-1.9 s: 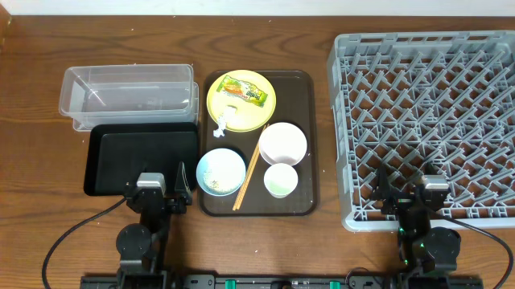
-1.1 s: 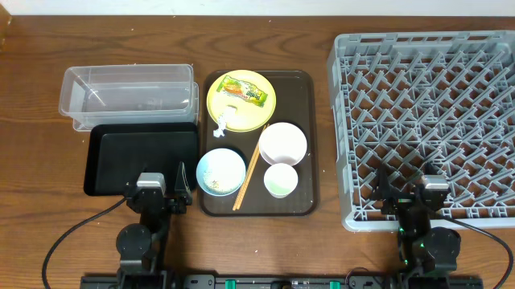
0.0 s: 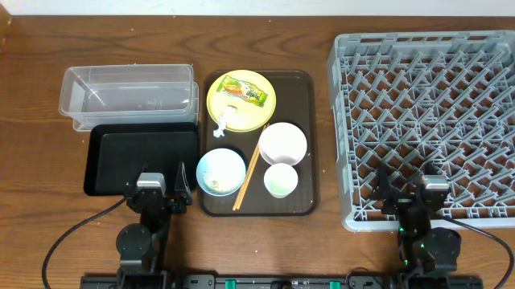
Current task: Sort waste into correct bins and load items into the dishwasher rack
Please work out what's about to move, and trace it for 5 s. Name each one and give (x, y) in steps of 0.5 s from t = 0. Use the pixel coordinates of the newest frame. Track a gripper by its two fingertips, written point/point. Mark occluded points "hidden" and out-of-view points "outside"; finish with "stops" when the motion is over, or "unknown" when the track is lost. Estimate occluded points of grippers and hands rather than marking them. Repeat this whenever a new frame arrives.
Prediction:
crumpled white tissue: (224, 120) (224, 120) (224, 120) (224, 120) (224, 120) (224, 120) (224, 120) (224, 124) (222, 117) hidden (182, 96)
robot's left gripper: (149, 163)/(182, 164) (154, 168)/(186, 168) (159, 164)/(190, 164) (163, 159)/(194, 158) (168, 142)/(199, 142) (187, 95)/(217, 100) (215, 107)/(240, 116) (222, 118)/(234, 122) (225, 111)/(232, 114) (167, 72)/(176, 71) (149, 81)/(174, 76)
robot's right gripper: (381, 163)/(425, 163) (379, 164)/(422, 165) (378, 158)/(422, 161) (378, 148)/(421, 152) (374, 148)/(416, 151) stops

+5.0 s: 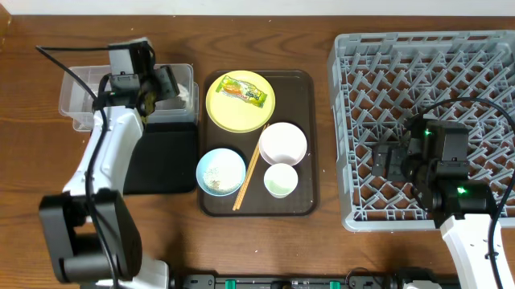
green snack wrapper: (242, 91) (242, 91) (242, 91) (242, 91) (245, 91) (248, 92) (247, 95) (225, 80) (173, 79) (163, 95) (163, 99)
robot's left gripper: (149, 81)/(174, 76) (190, 95)/(225, 90) (204, 58)/(238, 48) (226, 97)/(254, 83) (230, 96)/(250, 83) (238, 94)/(245, 89) (241, 96)/(241, 96) (224, 79)/(225, 79) (151, 75)/(152, 75) (137, 91)/(152, 77) (172, 98)/(197, 89)

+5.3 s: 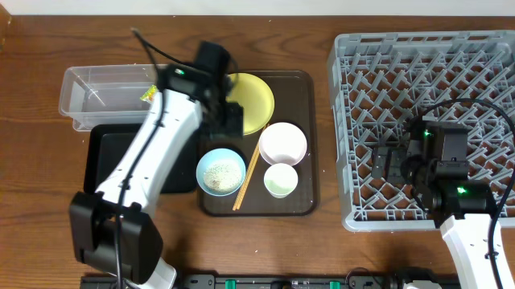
white cup: (281, 180) (285, 183) (290, 188) (291, 189) (288, 188) (274, 157) (272, 122) (286, 123) (291, 124) stops
robot's left gripper: (214, 134)/(241, 134) (247, 166)/(271, 172) (247, 166)/(272, 173) (265, 163)/(290, 171) (272, 186)/(278, 188) (259, 161)/(259, 161) (265, 116)/(265, 116) (281, 127)/(281, 127) (283, 129)/(283, 128) (283, 129)/(283, 128) (276, 130)/(283, 127)
robot's right gripper: (373, 153)/(415, 157) (373, 153)/(415, 157) (373, 154)/(415, 157) (373, 154)/(415, 157) (373, 155)/(415, 158) (370, 142)/(411, 147) (326, 139)/(348, 127) (299, 149)/(305, 125) (293, 143)/(295, 116) (293, 139)/(295, 120) (293, 137)/(295, 121)

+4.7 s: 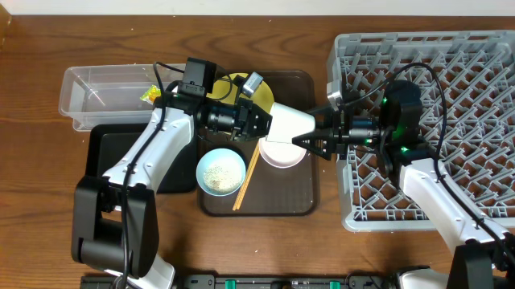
white cup: (291, 124) (292, 121) (308, 111) (368, 101) (411, 72) (422, 45) (406, 38) (397, 55) (395, 58) (394, 59) hidden
robot's left gripper: (283, 129)/(283, 128) (264, 131)/(275, 127) (208, 129)/(226, 125) (192, 136)/(213, 131) (191, 136)/(212, 131) (190, 137)/(212, 132) (190, 137)/(212, 132) (190, 137)/(212, 132) (190, 137)/(212, 132) (190, 137)/(212, 132) (174, 151)/(198, 145)
robot's right gripper: (293, 139)/(295, 120) (293, 134)/(299, 121) (307, 119)/(320, 113) (366, 108)/(389, 109) (419, 93)/(445, 100) (405, 61)/(429, 66) (397, 47)/(420, 51) (394, 51)/(415, 55) (387, 54)/(417, 60) (388, 51)/(418, 55) (331, 79)/(359, 78)

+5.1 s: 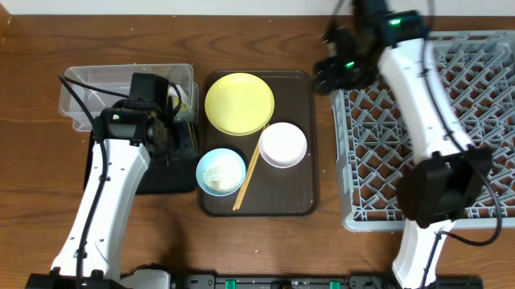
pale pink bowl: (282, 144) (282, 139) (281, 134) (305, 99) (359, 37) (383, 45) (373, 52) hidden hidden hidden hidden
robot's left gripper: (171, 152)/(194, 146) (168, 152)/(192, 146) (168, 152)/(192, 146) (166, 152)/(194, 145) (166, 152)/(194, 145) (166, 152)/(194, 145) (165, 152)/(194, 145) (166, 152)/(194, 145) (164, 152)/(195, 144) (191, 154)/(222, 152) (231, 167)/(255, 169)
robot's right gripper: (310, 91)/(337, 86) (293, 135)/(312, 129) (302, 140)/(302, 140) (319, 81)/(319, 81) (408, 24)/(408, 24) (402, 44)/(402, 44) (393, 58)/(393, 58) (371, 88)/(378, 84) (347, 80)/(377, 72) (320, 101)/(354, 93) (343, 101)/(381, 98)

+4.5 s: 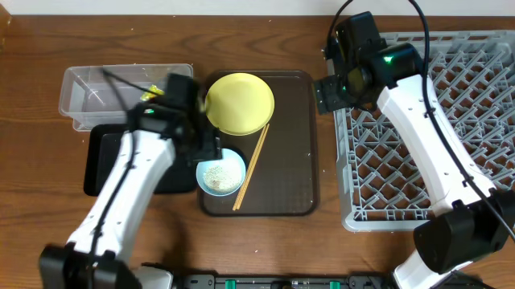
light blue bowl: (220, 172) (220, 170) (219, 169) (214, 165) (189, 151) (173, 140) (166, 136) (162, 134) (161, 135) (162, 132) (167, 134)
leftover rice: (219, 177) (219, 175) (219, 174) (214, 171) (188, 157) (168, 151) (163, 160) (160, 165) stops
robot's left gripper: (191, 154)/(222, 152) (231, 167)/(255, 169) (245, 170)/(249, 170) (244, 167)/(245, 167) (211, 142)/(212, 142) (179, 131)/(180, 131) (162, 126)/(162, 126) (150, 124)/(150, 123) (150, 124)/(150, 123) (152, 123)/(151, 123) (153, 127)/(153, 127)
robot's right gripper: (320, 101)/(354, 93) (343, 101)/(381, 98) (343, 105)/(382, 102) stops

